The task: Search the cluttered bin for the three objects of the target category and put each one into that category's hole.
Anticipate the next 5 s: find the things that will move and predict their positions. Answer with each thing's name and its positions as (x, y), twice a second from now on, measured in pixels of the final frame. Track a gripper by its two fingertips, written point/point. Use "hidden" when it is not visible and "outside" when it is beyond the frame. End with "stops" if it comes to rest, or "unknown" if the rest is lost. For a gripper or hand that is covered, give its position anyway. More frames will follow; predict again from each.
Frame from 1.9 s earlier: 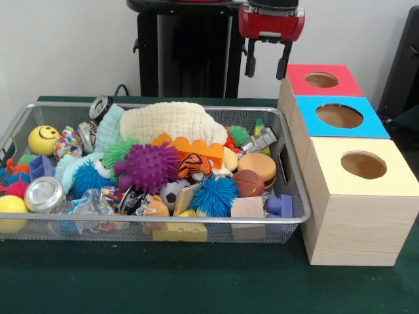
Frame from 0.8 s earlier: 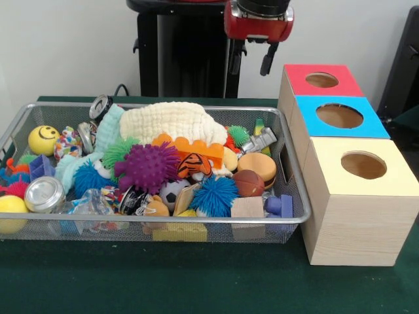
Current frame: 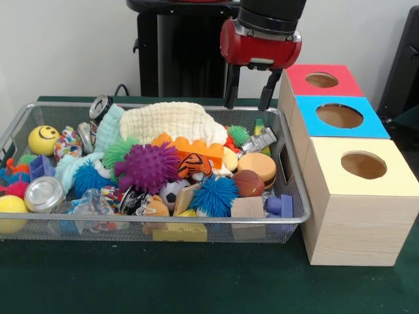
gripper: (256, 108)/(232, 107) (241, 116)/(215, 115) (213, 126)/(184, 127) (189, 164)/(160, 169) (176, 199)/(148, 208) (140, 183)/(110, 192) (84, 131)/(47, 135) (79, 136)/(41, 139) (110, 172)/(78, 178) (133, 178)/(105, 185) (138, 185)/(110, 192)

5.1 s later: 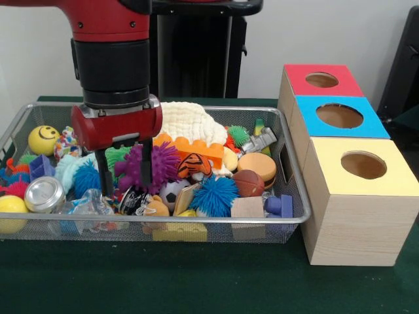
gripper: (138, 187)/(111, 194) (133, 191)/(105, 199) (130, 186)/(99, 193) (125, 185)/(93, 190) (102, 192)/(68, 196) (83, 202)/(48, 207) (82, 213)/(49, 217) (66, 202)/(35, 204) (53, 192)/(23, 194) (64, 186)/(35, 189) (95, 168)/(71, 174)

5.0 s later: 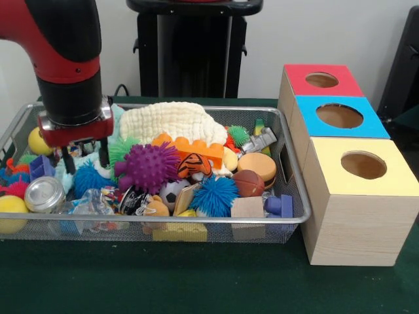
purple spiky rubber toy: (148, 168) (150, 168) (155, 168) (156, 169) (159, 175) (157, 175) (151, 171) stops
green spiky rubber ball: (123, 158) (124, 159) (125, 162) stops
orange black-striped toy: (194, 166) (195, 166) (198, 167) (198, 168) (200, 171) stops
gripper: (95, 168)/(71, 174) (125, 169)/(103, 178) (134, 171)/(113, 181) (128, 173)/(105, 182) (132, 179)/(109, 189) (130, 190)/(106, 198) (92, 182)/(65, 186) (61, 169)/(31, 170) (63, 179)/(34, 181) (81, 202)/(55, 205) (85, 210)/(58, 214)

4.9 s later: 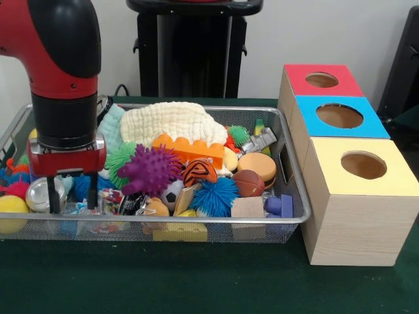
crushed clear plastic bottle: (85, 214) (88, 213) (90, 213) (90, 213) (93, 210) (97, 209) (91, 213) stops
gripper: (83, 208)/(56, 212) (98, 218)/(72, 223) (101, 222)/(76, 228) (101, 222)/(76, 228) (94, 225)/(83, 227) (93, 224)/(93, 224) (130, 198)/(130, 198) (146, 167)/(146, 167) (121, 178)/(121, 178) (100, 194)/(100, 194) (102, 188)/(102, 188)

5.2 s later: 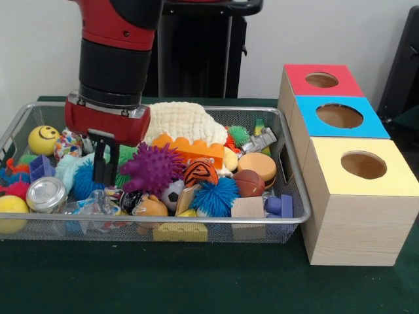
gripper: (99, 184)/(99, 184) (87, 167)/(87, 167) (86, 130)/(86, 130) (51, 162)/(51, 162) (70, 181)/(70, 181) (85, 187)/(85, 187) (102, 190)/(102, 190) (125, 196)/(98, 190) (125, 196)/(98, 190) (118, 189)/(91, 184) (101, 170)/(74, 163)

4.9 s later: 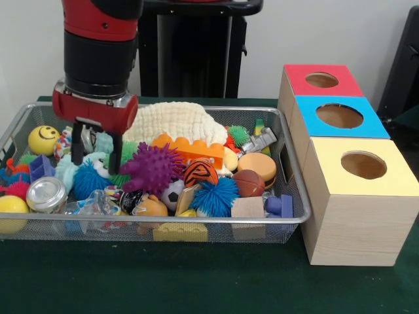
crushed clear plastic bottle: (91, 213) (91, 213) (91, 213) (91, 213) (91, 213) (89, 212) (83, 211) stops
gripper: (104, 172)/(77, 165) (101, 173)/(74, 166) (97, 181)/(72, 174) (101, 194)/(77, 187) (115, 200)/(91, 195) (116, 203)/(93, 197) (103, 210)/(79, 204) (88, 218)/(62, 211) (86, 218)/(60, 211) (93, 210)/(68, 203) (99, 208)/(74, 201)

